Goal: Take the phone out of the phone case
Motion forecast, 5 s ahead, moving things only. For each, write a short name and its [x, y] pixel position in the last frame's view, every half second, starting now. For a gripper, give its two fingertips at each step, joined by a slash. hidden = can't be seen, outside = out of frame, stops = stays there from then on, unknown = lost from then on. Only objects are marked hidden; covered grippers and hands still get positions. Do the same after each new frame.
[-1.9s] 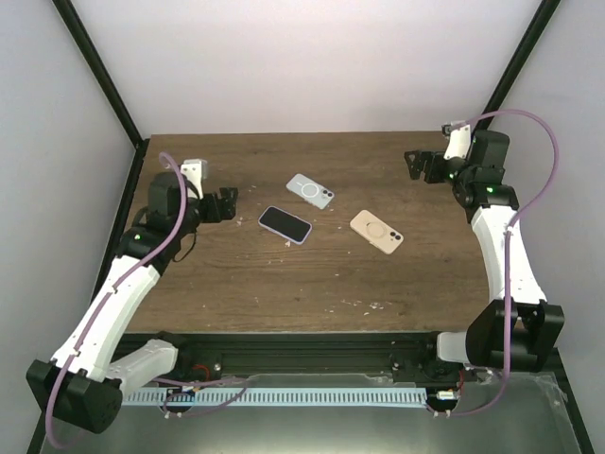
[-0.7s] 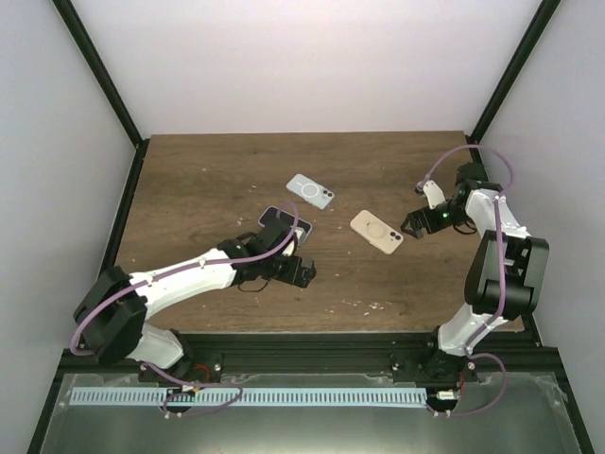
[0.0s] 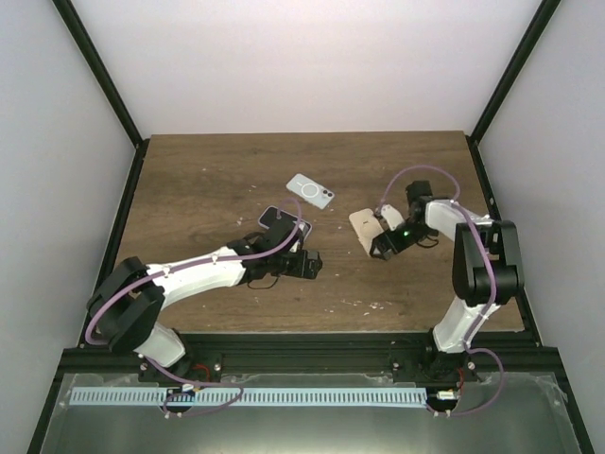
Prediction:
beige phone case: [371, 234] [362, 236] [359, 237] [359, 255] [358, 262] [358, 263] [358, 264] [356, 269] [348, 280] [346, 295] [342, 303]
dark teal phone with black screen: [371, 234] [362, 236] [359, 237] [359, 255] [358, 262] [358, 263] [358, 264] [356, 269] [348, 280] [346, 295] [342, 303]
robot's left gripper: [293, 260]/[322, 264] [267, 249]/[298, 248] [266, 252]/[296, 252] [267, 253]/[296, 253] [266, 255]/[296, 255] [263, 255]/[293, 255] [259, 254]/[289, 254] [261, 254]/[291, 255] [308, 275]/[322, 303] [322, 283]/[322, 311] [329, 300]/[329, 303]
robot's right gripper: [370, 256]/[390, 243] [340, 236]/[352, 213] [345, 221]/[357, 202] [365, 253]/[376, 234] [382, 276]/[389, 248] [362, 269]/[357, 237] [364, 276]/[358, 247] [364, 278]/[359, 253] [352, 295]/[346, 268] [351, 309]/[343, 285] [350, 316]/[342, 291]

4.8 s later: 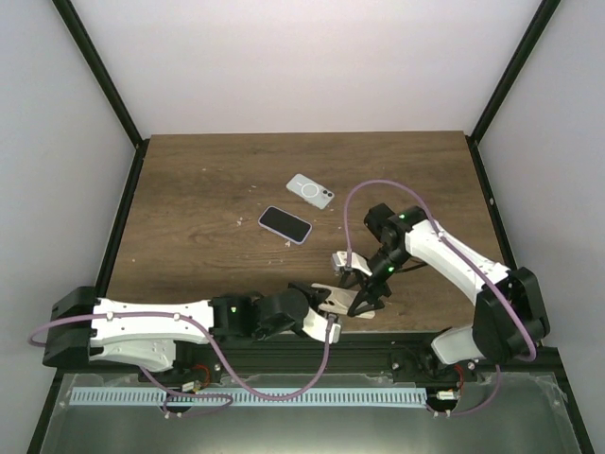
beige phone case: [343, 301] [339, 308] [336, 295] [332, 287] [330, 282] [332, 246] [335, 221] [336, 222] [338, 226] [319, 223] [308, 226]
dark teal phone with black screen: [343, 301] [339, 308] [336, 295] [332, 287] [330, 282] [332, 246] [335, 221] [336, 222] [338, 226] [319, 223] [308, 226]
robot's left gripper: [330, 293]/[328, 304] [322, 305]/[321, 309] [312, 296]/[314, 299] [314, 294]/[316, 298] [315, 289]/[316, 293] [278, 212]/[302, 225] [318, 217]/[327, 229] [330, 215]/[332, 219] [337, 213]/[338, 215] [316, 206]/[318, 208] [311, 221]/[312, 222]
robot's right gripper: [350, 315]/[341, 291] [348, 298]/[337, 258] [347, 290]/[343, 262] [350, 289]/[344, 269] [346, 283]/[345, 278] [353, 241]/[353, 237] [351, 233]/[350, 231] [353, 234]/[352, 232] [353, 235]/[352, 233] [354, 251]/[352, 231] [343, 273]/[340, 253]

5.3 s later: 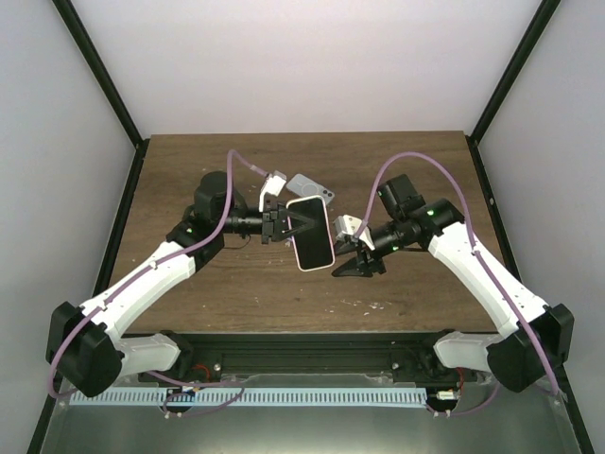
beige phone case: [310, 233] [310, 236] [311, 241] [310, 244] [308, 248] [307, 252] [308, 250] [309, 248] [309, 247] [308, 246] [308, 242]
dark teal phone with black screen: [310, 233] [310, 236] [311, 241] [310, 244] [308, 248] [307, 252] [308, 250] [309, 248] [309, 247] [308, 246] [308, 242]
robot's left gripper: [313, 221]/[313, 222] [313, 226]/[313, 227] [314, 230]/[314, 231] [314, 230]/[313, 231] [312, 238]/[312, 239] [311, 242]/[311, 244] [312, 239]/[311, 240] stops
robot's right gripper: [333, 275]/[329, 256] [331, 273]/[328, 260] [331, 278]/[329, 269] [331, 276]/[328, 267] [330, 279]/[323, 258] [329, 278]/[323, 258] [327, 286]/[321, 269] [326, 284]/[323, 275] [327, 283]/[325, 275] [324, 280]/[322, 273] [324, 273]/[322, 266]

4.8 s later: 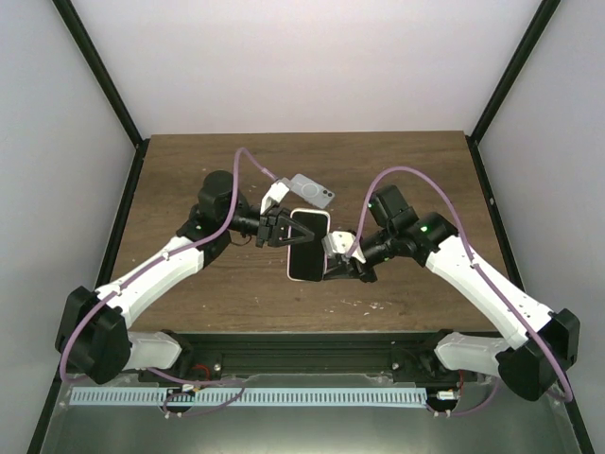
beige phone case: [308, 245] [306, 237] [308, 241] [314, 238] [318, 239] [331, 244] [340, 254] [345, 260] [347, 266] [337, 264] [337, 263]
dark teal phone with black screen: [308, 245] [306, 237] [308, 241] [314, 238] [317, 239] [329, 244] [338, 254] [343, 260] [346, 265] [337, 263] [336, 262]
robot's left gripper: [315, 236]/[314, 238] [312, 229]/[311, 231] [315, 234]/[314, 236] [321, 234]/[321, 236] [322, 233]/[324, 235] [284, 233]/[296, 235] [295, 264]/[310, 271] [330, 268]/[348, 283] [327, 274]/[343, 289] [327, 275]/[345, 290] [335, 271]/[350, 286]
robot's right gripper: [323, 275]/[321, 268] [324, 263]/[323, 254] [322, 257]/[325, 245] [323, 252]/[323, 242] [325, 258]/[325, 257] [340, 257]/[341, 257] [346, 273]/[347, 273] [349, 273]/[350, 274] [353, 278]/[355, 279] [343, 275]/[345, 276] [343, 274]/[344, 275]

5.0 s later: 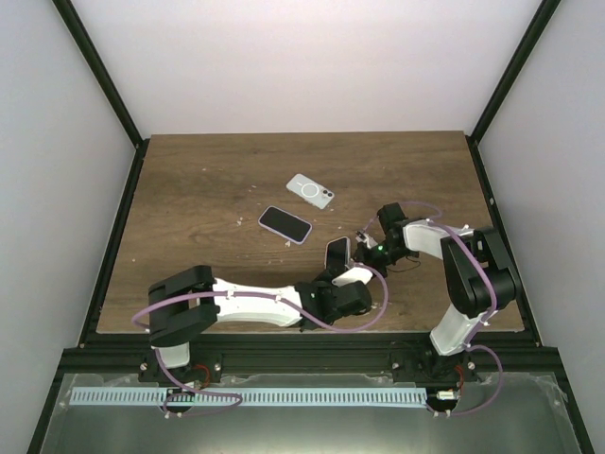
beige phone case: [337, 263] [337, 261] [337, 260] [337, 258] [338, 257] [341, 254] [369, 232] [402, 206] [408, 214] [407, 220] [406, 220]
dark teal phone with black screen: [336, 262] [335, 260] [333, 259] [333, 257] [331, 258] [324, 251] [318, 256] [312, 262] [309, 267] [314, 262] [341, 237]
robot's left gripper: [334, 271]/[349, 286] [330, 268]/[345, 282] [328, 265]/[339, 276] [326, 262]/[335, 272] [329, 267]/[330, 268] [318, 259]/[320, 260] [310, 266]/[311, 267] [302, 278]/[304, 279] [302, 281]/[303, 282] [305, 278]/[306, 279] [334, 237]/[335, 238]
robot's right gripper: [343, 274]/[344, 275] [342, 272]/[343, 273] [340, 270]/[341, 271] [338, 270]/[340, 271] [337, 268]/[338, 269] [344, 267]/[346, 268] [357, 227]/[358, 227] [413, 214]/[414, 213] [415, 229]/[419, 229] [414, 227]/[426, 227] [396, 240]/[407, 238]

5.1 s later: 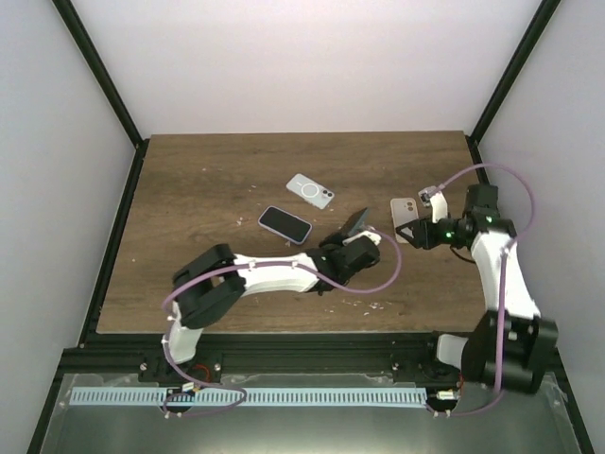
dark teal phone with black screen: [347, 231] [363, 227] [371, 221] [372, 227] [372, 227] [374, 223] stops
phone in lavender case: [285, 225] [285, 225] [285, 225] [285, 225] [285, 225] [285, 225] [285, 225] [287, 225] [295, 230] [319, 253] [319, 257]
robot's left gripper: [344, 235]/[345, 236] [363, 227]/[364, 228] [368, 224]/[370, 227] [366, 229]/[380, 247] [340, 213]/[368, 222] [358, 229]/[380, 235] [320, 231]/[349, 236] [254, 213]/[284, 207] [274, 210]/[299, 208] [289, 262]/[313, 267] [299, 233]/[326, 243]
robot's right gripper: [397, 230]/[408, 226] [411, 211]/[441, 205] [422, 206]/[454, 203] [419, 206]/[450, 203] [417, 208]/[448, 204] [416, 208]/[447, 205] [415, 209]/[445, 206] [413, 211]/[442, 207] [411, 212]/[440, 208] [409, 215]/[437, 211] [405, 219]/[432, 215]

